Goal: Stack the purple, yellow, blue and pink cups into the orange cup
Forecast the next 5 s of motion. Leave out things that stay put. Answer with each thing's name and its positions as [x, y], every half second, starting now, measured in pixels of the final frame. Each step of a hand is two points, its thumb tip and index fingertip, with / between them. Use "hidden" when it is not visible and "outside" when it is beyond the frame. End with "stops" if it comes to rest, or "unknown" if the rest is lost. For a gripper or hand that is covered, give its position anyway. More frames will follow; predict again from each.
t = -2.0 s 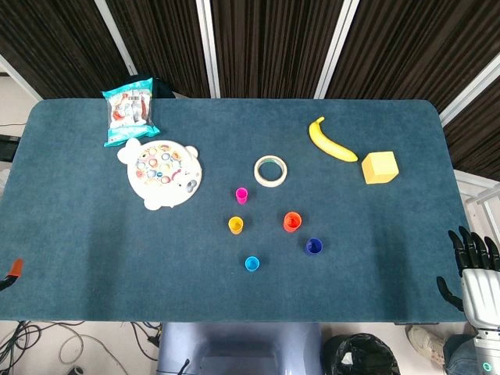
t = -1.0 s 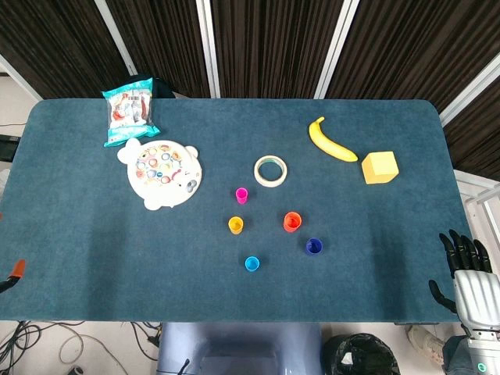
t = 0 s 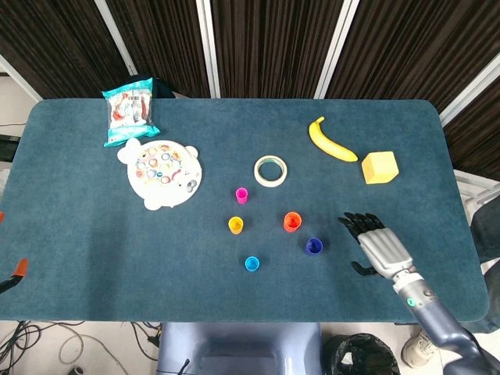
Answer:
purple cup: [313, 247] [313, 247] [313, 247] [313, 247] [313, 247] [312, 245] [309, 224] [291, 212] [295, 212] [297, 216] [292, 221]
right robot hand: [352, 263]/[339, 219] [321, 257]/[307, 224] [316, 256]/[306, 232] [316, 256]/[308, 237] [316, 255]/[309, 237] [313, 254]/[306, 236] [311, 234]/[304, 215] [293, 221]/[286, 202] [297, 220]/[290, 202] [299, 225]/[293, 206] [298, 229]/[287, 200]

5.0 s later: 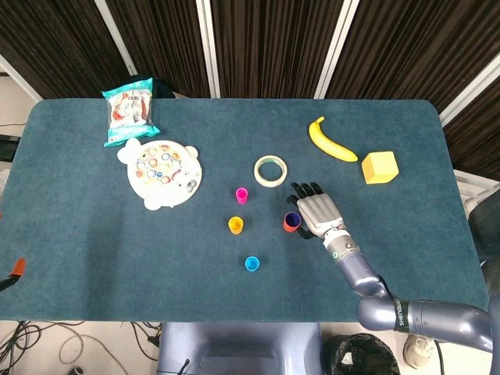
yellow cup: [236, 225] [236, 225] [236, 225] [236, 225] [236, 225] [236, 225] [235, 225] [235, 225] [236, 224] [235, 224] [248, 213]
right robot hand: [298, 229]/[287, 200] [284, 233]/[268, 195] [261, 236]/[242, 204] [249, 235]/[233, 208] [248, 235]/[234, 213] [246, 233]/[234, 213] [242, 232]/[232, 215] [239, 233]/[229, 216] [239, 232]/[230, 216] [238, 231]/[230, 215] [251, 221]/[243, 202]

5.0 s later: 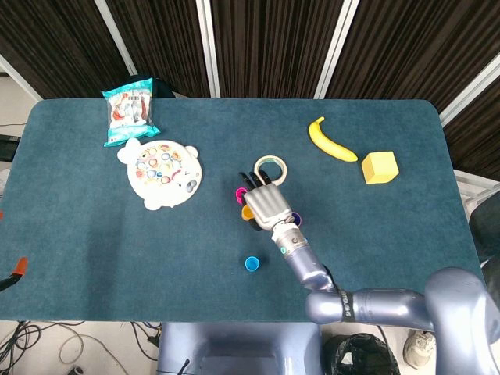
yellow cup: [248, 213] [275, 213] [290, 216] [294, 217] stops
right robot hand: [251, 221]/[243, 202] [277, 222]/[270, 203] [292, 223]/[285, 205] [297, 225]/[290, 207] [296, 227]/[287, 205] [293, 235]/[276, 196] [292, 268]/[271, 233] [280, 281]/[258, 250] [265, 277]/[245, 250] [257, 272]/[241, 251] [256, 271]/[243, 254]

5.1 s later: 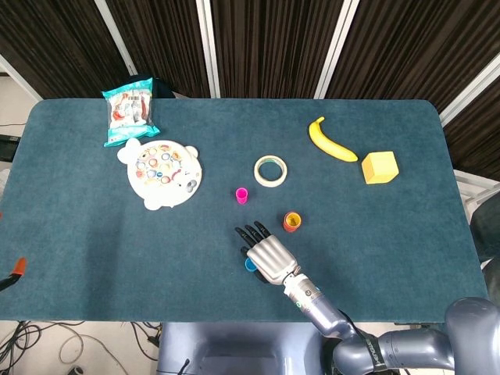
light blue cup: [252, 264] [253, 264] [255, 252] [284, 220] [300, 213] [299, 217] [296, 220] [293, 220] hidden hidden [293, 220]
right robot hand: [255, 271]/[244, 255] [256, 271]/[245, 255] [258, 259]/[247, 242] [287, 228]/[279, 210] [303, 222]/[296, 204] [301, 225]/[294, 207] [299, 227]/[292, 209] [293, 227]/[277, 188] [267, 215]/[253, 182] [252, 207]/[241, 177] [246, 205]/[237, 181]

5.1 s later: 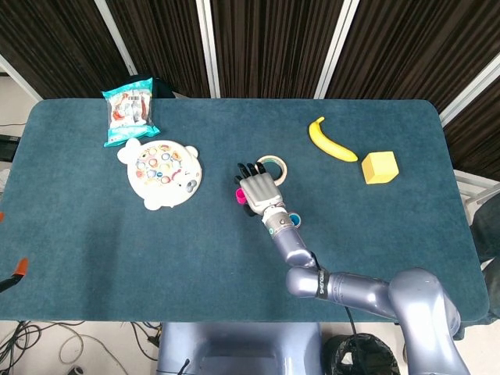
pink cup: [241, 195] [241, 195] [241, 195] [241, 195] [253, 194] [274, 192] [305, 209] [298, 215] [296, 217] [294, 220] [293, 220]
right robot hand: [245, 205]/[236, 182] [242, 205]/[235, 184] [242, 202]/[236, 186] [242, 201]/[237, 185] [255, 200]/[250, 184] [277, 200]/[271, 182] [307, 216]/[302, 199] [301, 223]/[294, 206] [298, 224]/[292, 208] [300, 228]/[287, 199] [314, 221]/[304, 179]

